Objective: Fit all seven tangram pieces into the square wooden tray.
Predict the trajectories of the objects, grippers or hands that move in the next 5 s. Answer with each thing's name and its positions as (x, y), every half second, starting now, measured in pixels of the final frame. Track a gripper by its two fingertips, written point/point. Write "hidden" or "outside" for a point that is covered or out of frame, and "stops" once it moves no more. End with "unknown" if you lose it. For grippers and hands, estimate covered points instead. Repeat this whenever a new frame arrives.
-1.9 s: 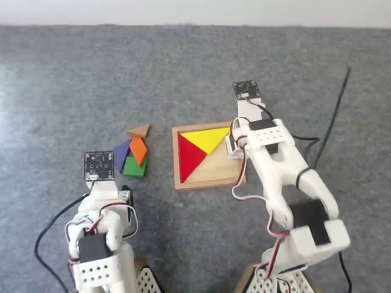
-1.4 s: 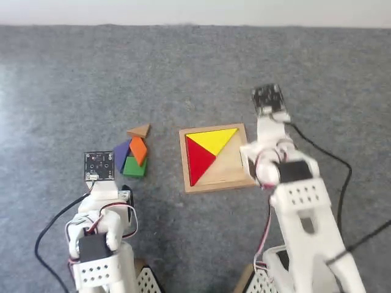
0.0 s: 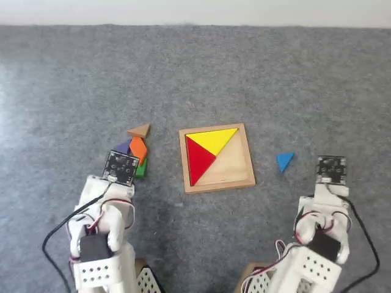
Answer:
orange parallelogram: (138, 150) (138, 150) (138, 150) (141, 151) (147, 151) (149, 150) (151, 149) (153, 148) (153, 145) (144, 142) (136, 140)
left gripper: (112, 182)/(119, 183) (119, 168)/(131, 171) (125, 154)/(143, 158) (131, 146)/(152, 152) (136, 149)/(155, 155) (138, 145)/(157, 148) (140, 144)/(162, 142) (144, 150)/(165, 144) (143, 144)/(160, 138) (131, 139)/(148, 134) (119, 134)/(136, 130)
right gripper: (319, 187)/(324, 187) (315, 187)/(321, 187) (311, 186)/(317, 186) (309, 186)/(315, 186) (309, 186)/(315, 186) (309, 186)/(315, 186) (308, 186)/(313, 186) stops

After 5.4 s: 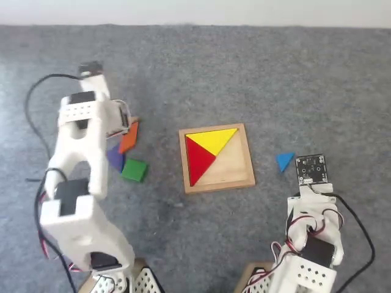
orange parallelogram: (129, 137) (130, 141) (130, 142) (129, 142) (131, 143) (136, 145) (170, 145) (221, 150) (231, 152) stops
left gripper: (110, 130)/(126, 126) (122, 133)/(139, 132) (124, 138)/(142, 135) (115, 132)/(133, 128) (124, 139)/(141, 135) (129, 140)/(145, 139) (163, 137)/(179, 139) (216, 142)/(230, 147) (225, 143)/(240, 149) (222, 141)/(238, 147) (211, 134)/(226, 140)

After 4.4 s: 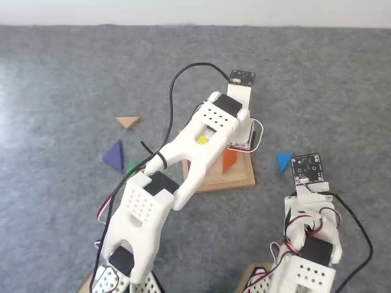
left gripper: (224, 142)/(241, 148) (213, 136)/(228, 142) (205, 149)/(215, 154) (213, 158)/(219, 162) (224, 153)/(229, 157) (227, 153)/(231, 156) (227, 156)/(232, 160) (231, 154)/(236, 157) (227, 156)/(232, 159) (221, 159)/(226, 162) (225, 153)/(230, 157)

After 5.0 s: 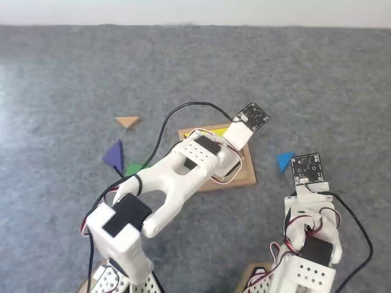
small tan triangle: (128, 121) (128, 121) hidden hidden (128, 121) (130, 123) (133, 124) (136, 127) (141, 131) (141, 131) (147, 131)
left gripper: (225, 153)/(230, 157) (225, 149)/(230, 153) (176, 136)/(188, 135) (125, 124)/(144, 118) (121, 125)/(138, 116) (122, 126)/(138, 116) (124, 128)/(141, 118) (128, 130)/(144, 120) (134, 134)/(151, 126) (135, 134)/(153, 126) (139, 130)/(155, 125)

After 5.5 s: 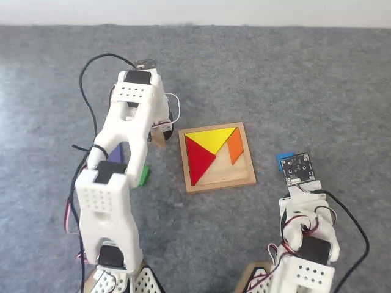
small tan triangle: (158, 136) hidden hidden (225, 127) hidden hidden (225, 127) (227, 126) (227, 126) hidden hidden
left gripper: (152, 134)/(167, 132) (209, 154)/(225, 158) (211, 151)/(228, 155) (208, 146)/(225, 150) (210, 135)/(227, 139) (214, 124)/(232, 128) (200, 118)/(218, 121) (200, 119)/(216, 124) (202, 113)/(219, 118) (209, 120)/(225, 125) (211, 121)/(227, 128)

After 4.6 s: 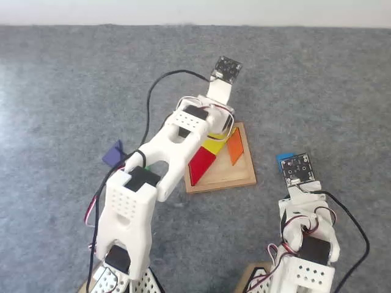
left gripper: (210, 121)/(226, 126) (212, 122)/(227, 129) (212, 126)/(228, 133) (213, 130)/(229, 137) (213, 128)/(228, 136) (213, 127)/(227, 134) (213, 125)/(227, 132) (210, 129)/(224, 137) (208, 133)/(222, 141) (211, 142)/(224, 150) (207, 148)/(220, 156)

